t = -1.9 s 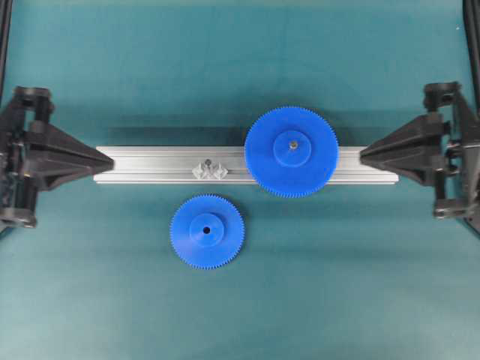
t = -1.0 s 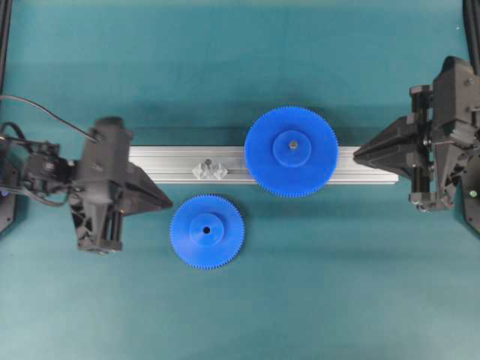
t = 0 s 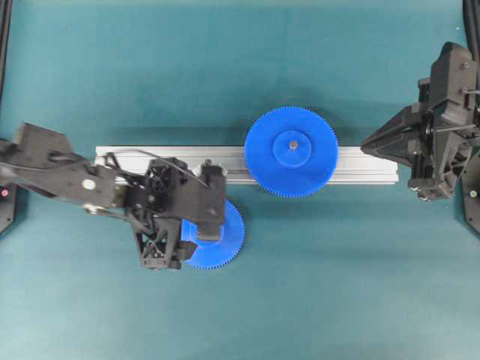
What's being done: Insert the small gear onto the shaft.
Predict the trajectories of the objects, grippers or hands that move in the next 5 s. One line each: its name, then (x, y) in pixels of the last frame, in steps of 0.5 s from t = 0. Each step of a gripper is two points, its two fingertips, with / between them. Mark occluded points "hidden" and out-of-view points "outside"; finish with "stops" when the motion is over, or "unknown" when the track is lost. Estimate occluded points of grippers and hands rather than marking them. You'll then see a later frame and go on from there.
small blue gear: (207, 232) (207, 232) (207, 232) (207, 232) (207, 232) (207, 232) (200, 230) (200, 224) (206, 186) (208, 165) (206, 172)
robot's left gripper: (209, 203)/(204, 252) (214, 207)/(208, 255) (218, 209)/(212, 256) (220, 210)/(214, 257) (221, 210)/(216, 257) (221, 215)/(217, 252) (216, 214)/(211, 251) (223, 207)/(216, 248) (221, 162)/(216, 205) (222, 144)/(219, 186) (220, 153)/(217, 193)
robot's right gripper: (367, 147)/(368, 138) (368, 147)/(369, 138) (373, 147)/(374, 139) (373, 150)/(375, 141) (373, 152)/(375, 143) (374, 152)/(375, 143) (384, 151)/(386, 142) (397, 151)/(398, 142) (404, 151)/(405, 142) stops

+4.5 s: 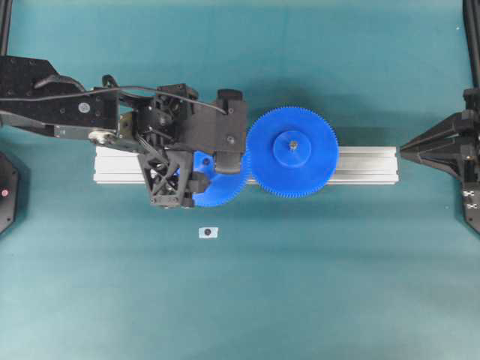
robot's left gripper: (222, 144)/(219, 186) (220, 152)/(217, 192) (220, 150)/(218, 189) (218, 139)/(215, 178) (211, 141)/(208, 179) (211, 139)/(208, 180) (214, 132)/(211, 180) (203, 115)/(202, 168) (159, 111)/(159, 166) (134, 123)/(131, 180) (125, 129)/(120, 186)

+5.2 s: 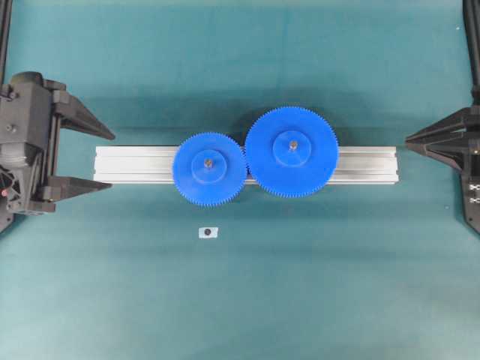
robot's right gripper: (412, 143)/(413, 135) (413, 143)/(413, 134) (412, 143)/(413, 135) (412, 142)/(413, 134) (415, 138)/(416, 129) (419, 134)/(420, 125) (418, 131)/(419, 122) (417, 131)/(418, 121) (417, 131)/(418, 122) stops

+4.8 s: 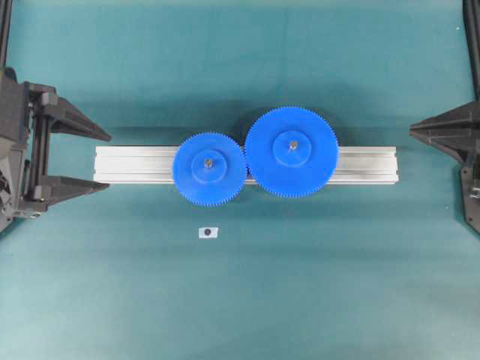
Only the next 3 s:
robot's right gripper: (417, 131)/(418, 122) (416, 139)/(417, 129) (416, 142)/(417, 132) stops

